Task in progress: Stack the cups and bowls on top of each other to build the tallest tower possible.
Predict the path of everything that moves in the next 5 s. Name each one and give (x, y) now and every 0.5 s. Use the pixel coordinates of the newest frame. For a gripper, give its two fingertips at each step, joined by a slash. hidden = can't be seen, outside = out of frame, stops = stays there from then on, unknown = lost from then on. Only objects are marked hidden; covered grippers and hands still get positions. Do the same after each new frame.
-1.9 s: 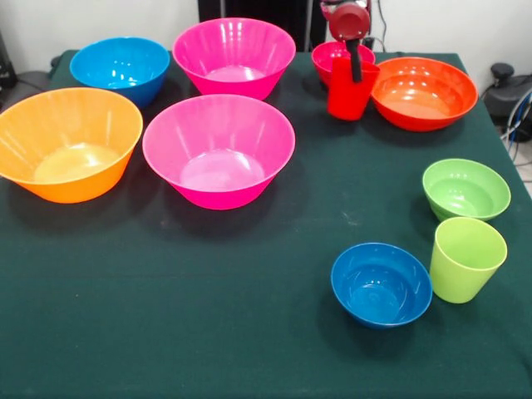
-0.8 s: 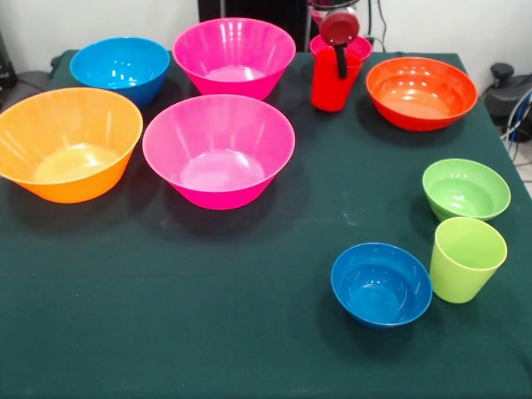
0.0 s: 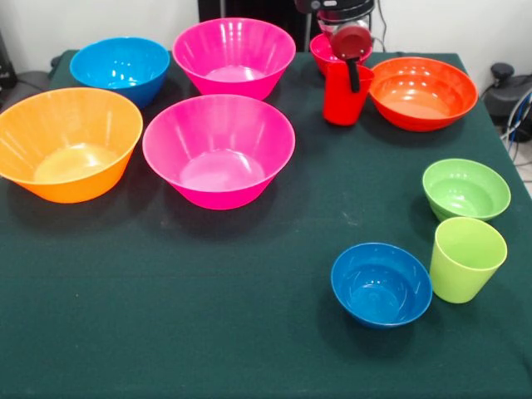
red cup: (347, 94) (345, 101) (348, 122) (357, 132) (356, 135) (354, 136) (350, 134) (343, 136) (337, 140) (327, 136) (354, 141)
gripper: (357, 84)/(357, 84) (357, 92)/(357, 92) (361, 114)/(361, 114) (370, 133)/(370, 133) (365, 144)/(365, 144) (361, 138)/(361, 138) (355, 135)/(355, 135) (340, 139)/(340, 139) (323, 131)/(327, 149) (309, 127)/(313, 145) (320, 112)/(325, 129)

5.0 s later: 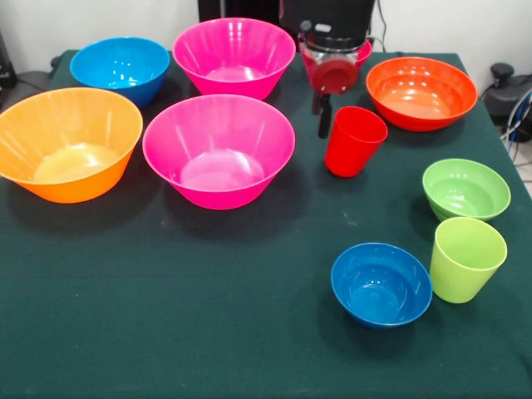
gripper: (320, 112)/(325, 129) (346, 92)/(352, 108) (334, 89)/(339, 105) (309, 89)/(310, 106) (315, 57)/(318, 73) (309, 32)/(312, 46) (303, 47)/(304, 61) (308, 57)/(310, 71) (308, 53)/(309, 67) (317, 51)/(320, 64) (324, 52)/(327, 65)

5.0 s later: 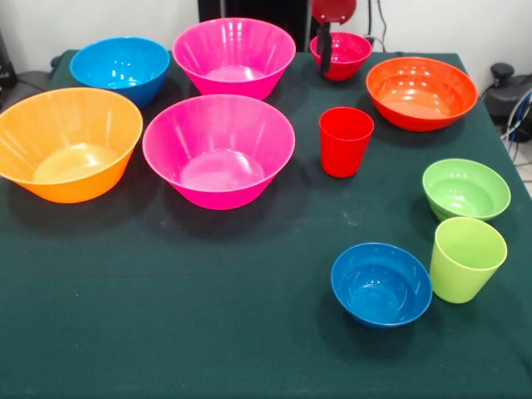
gripper: (324, 52)/(327, 65) (327, 68)/(328, 82) (350, 87)/(353, 102) (377, 86)/(379, 102) (398, 90)/(400, 107) (410, 107)/(410, 125) (424, 102)/(422, 120) (436, 99)/(432, 115) (415, 123)/(410, 140) (408, 131)/(403, 148) (409, 132)/(404, 148)

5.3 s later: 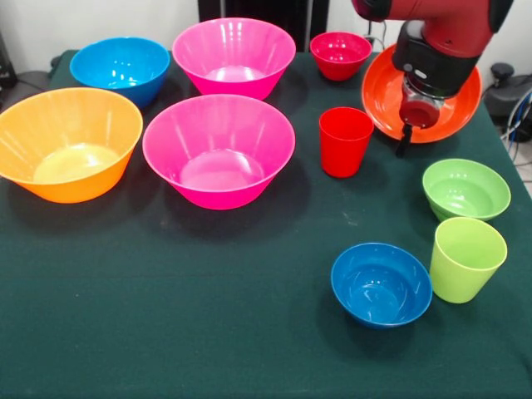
shallow orange-red bowl: (421, 91) (423, 91) (422, 92) (421, 89) (424, 80) (430, 66) (426, 64) (423, 65) (417, 64) (389, 59) (365, 54)
gripper: (408, 132)/(404, 148) (410, 128)/(408, 136) (409, 120)/(408, 122) (410, 118)/(410, 120) (415, 89)/(415, 89) (415, 72)/(415, 72) (408, 62)/(408, 62) (400, 65)/(400, 65) (396, 61)/(396, 61) (358, 58)/(358, 58) (329, 52)/(329, 52)

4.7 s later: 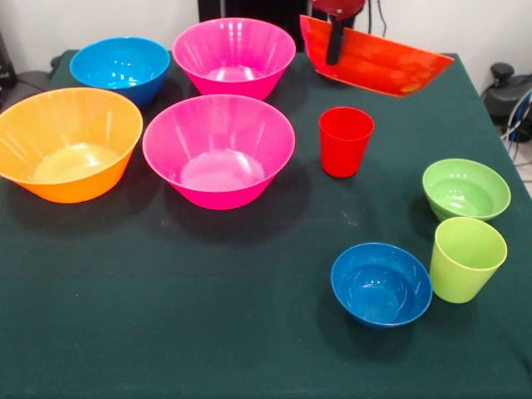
shallow orange-red bowl: (373, 58) (359, 51) (367, 42) (370, 29) (371, 10) (364, 3) (378, 1) (342, 8) (322, 41) (324, 45) (331, 43)
gripper: (342, 56)/(342, 56) (325, 52)/(325, 52) (334, 41)/(334, 41) (335, 23)/(335, 23) outside outside outside outside (289, 39)/(289, 39) (291, 44)/(291, 44) (299, 37)/(299, 37)

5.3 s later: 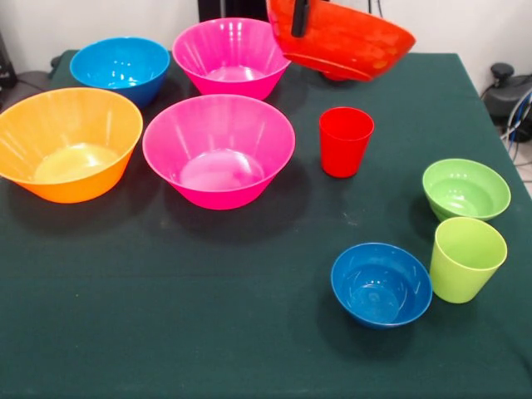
shallow orange-red bowl: (338, 37) (341, 36) (353, 42) (372, 51) (387, 37) (401, 12) (407, 30) (400, 67) (403, 85) (417, 82) (404, 86)
gripper: (309, 30)/(309, 30) (311, 25)/(311, 25) (318, 31)/(318, 31) (346, 52)/(346, 52) (358, 42)/(358, 42) (368, 15)/(368, 15) (374, 46)/(374, 46) (360, 85)/(360, 85) (365, 101)/(365, 101) (383, 95)/(383, 95) (376, 98)/(376, 98)

